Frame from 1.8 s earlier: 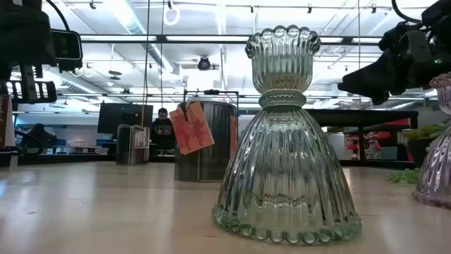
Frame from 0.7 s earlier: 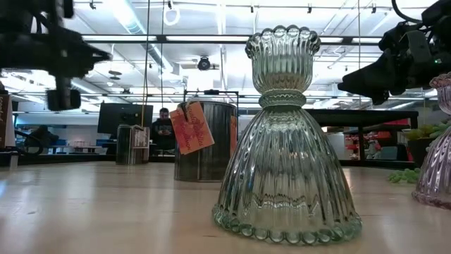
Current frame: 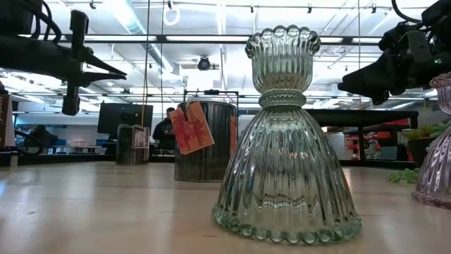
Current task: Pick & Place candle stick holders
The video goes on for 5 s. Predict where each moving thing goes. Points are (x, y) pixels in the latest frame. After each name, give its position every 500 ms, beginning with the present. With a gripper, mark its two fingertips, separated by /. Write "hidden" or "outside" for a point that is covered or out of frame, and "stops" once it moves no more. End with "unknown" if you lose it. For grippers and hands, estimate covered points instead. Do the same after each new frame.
small ribbed glass candle jar with pale tag: (133, 145) (133, 145) (133, 145) (133, 145) (133, 145) (133, 145) (133, 145) (138, 134) (147, 116) (156, 97) (193, 18)
robot's left gripper: (127, 77)/(127, 75) (130, 74)/(130, 72) (122, 92)/(136, 87) (131, 119)/(147, 114) (125, 114)/(139, 112) (115, 123)/(130, 122) (118, 133)/(128, 133) (124, 133)/(124, 133) (126, 132)/(126, 132) (150, 85)/(150, 85) (181, 15)/(181, 15)
robot's right gripper: (341, 82)/(338, 88) (341, 82)/(338, 88) (338, 55)/(336, 63) (344, 25)/(342, 37) (345, 23)/(342, 35) (345, 24)/(342, 37) (344, 28)/(341, 40) (344, 31)/(342, 43) (339, 4)/(334, 22) (300, 2)/(304, 35) outside/(257, 21)

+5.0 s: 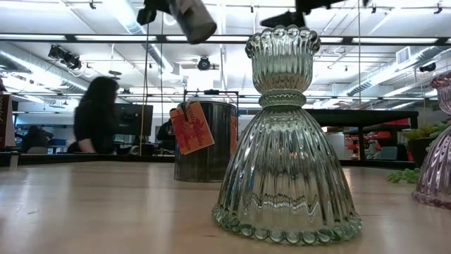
small ribbed glass candle jar with pale tag: (193, 18) (197, 13) (198, 11) (196, 12) (194, 17) (193, 18) (226, 11) (312, 5) (345, 48) (348, 66) (354, 80)
robot's left gripper: (181, 15)/(181, 15) (184, 8)/(184, 8) (185, 6)/(185, 6) (185, 6)/(185, 6) (188, 10)/(188, 10) (188, 12)/(188, 12) (191, 6)/(191, 6) (182, 10)/(182, 10) (192, 0)/outside (202, 9)/(203, 8) (212, 24)/(213, 23)
robot's right gripper: outside/(257, 21) outside/(226, 19) outside/(210, 16) outside/(198, 21) (186, 2)/(195, 26) outside/(194, 24) outside/(227, 15) outside/(324, 3) (333, 49)/(350, 54) (337, 65)/(354, 71) (339, 79)/(356, 86)

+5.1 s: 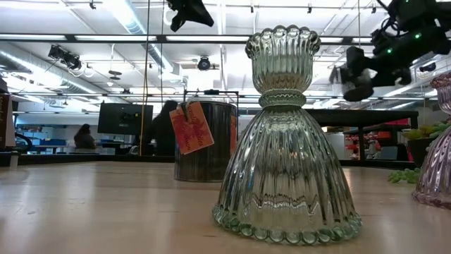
small ribbed glass candle jar with pale tag: (356, 83) (361, 95) (360, 97) (358, 98) (355, 98) (354, 97) (353, 96) (352, 92) (352, 92) (352, 93) (351, 97)
robot's right gripper: (346, 79)/(365, 84) (346, 93)/(367, 97) (347, 99)/(369, 102) (339, 95)/(362, 101) (339, 96)/(363, 101) (338, 95)/(362, 101) (336, 87)/(361, 92) stops

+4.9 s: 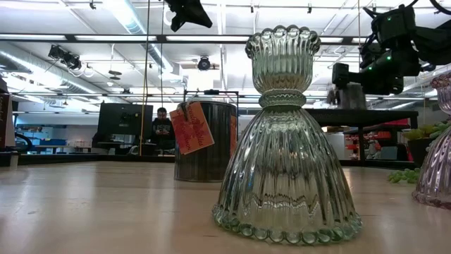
robot's right gripper: (335, 86)/(360, 91) (337, 70)/(362, 74) outside/(326, 15) outside outside outside outside outside outside outside outside

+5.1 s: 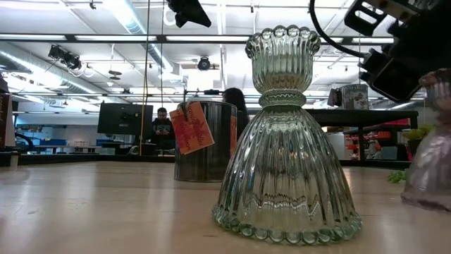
pink glass candlestick holder: (443, 144) (397, 108) (351, 72) (324, 40) (374, 37) (369, 70) (370, 93) (374, 94) (372, 93) (373, 93) (376, 94)
robot's right gripper: outside (386, 114)/(387, 115) (317, 43)/(318, 43) (340, 29)/(340, 29) (385, 26)/(385, 26) (376, 57)/(376, 57) (374, 81)/(374, 81) (380, 81)/(380, 81) (378, 81)/(380, 81) (376, 80)/(380, 82) (378, 82)/(384, 83)

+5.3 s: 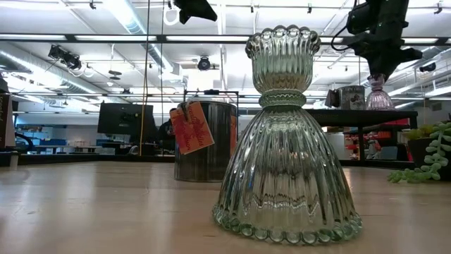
pink glass candlestick holder: (378, 95) (373, 95) (369, 95) stops
robot's left gripper: (216, 18)/(216, 18) (217, 17)/(217, 16) (217, 17)/(217, 16) (217, 17)/(217, 16) (206, 28)/(206, 27) outside outside (192, 45)/(202, 20) (185, 85)/(206, 55) (187, 91)/(214, 59) (196, 117)/(227, 89)
robot's right gripper: (374, 82)/(381, 83) (370, 83)/(376, 84) (367, 78)/(374, 80) (366, 69)/(373, 72) (327, 4)/(330, 12) outside outside outside outside outside outside

